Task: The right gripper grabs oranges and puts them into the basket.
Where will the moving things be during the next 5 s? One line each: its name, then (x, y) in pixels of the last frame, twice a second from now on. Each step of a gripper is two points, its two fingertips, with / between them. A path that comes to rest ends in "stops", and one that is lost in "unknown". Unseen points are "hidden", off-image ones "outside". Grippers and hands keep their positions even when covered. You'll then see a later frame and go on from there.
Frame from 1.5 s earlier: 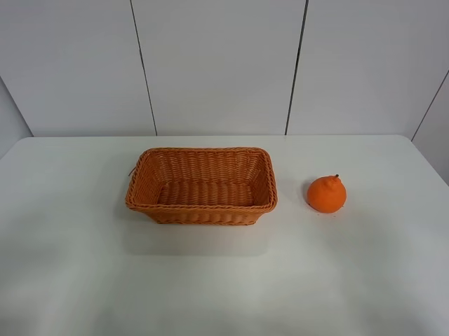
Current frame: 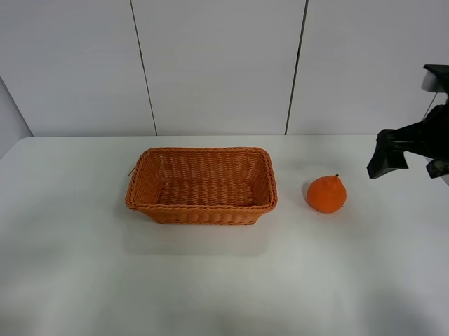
orange with a stem: (326, 194) (326, 194) (326, 194) (328, 192) (335, 174) (326, 134) (250, 159) (206, 177) (202, 180) (199, 183) (201, 183)
black robot gripper: (371, 177)/(432, 177) (348, 185)/(402, 183) (325, 192)/(371, 189) (310, 195)/(346, 191) (327, 175)/(344, 168) (317, 136)/(334, 129) (242, 160)/(257, 152) (195, 176)/(215, 165) (193, 153)/(232, 137) (246, 121)/(286, 111) (317, 111)/(358, 108)

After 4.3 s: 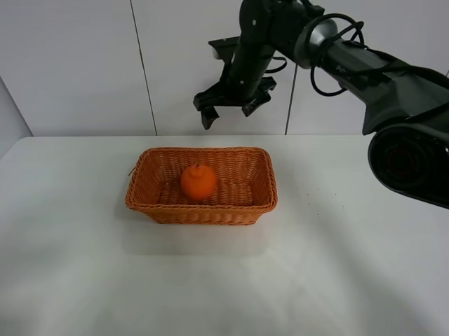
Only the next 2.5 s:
black robot gripper: (207, 129)/(247, 116) (295, 111)/(335, 106) (328, 119)/(370, 117) (365, 147)/(420, 144) outside outside

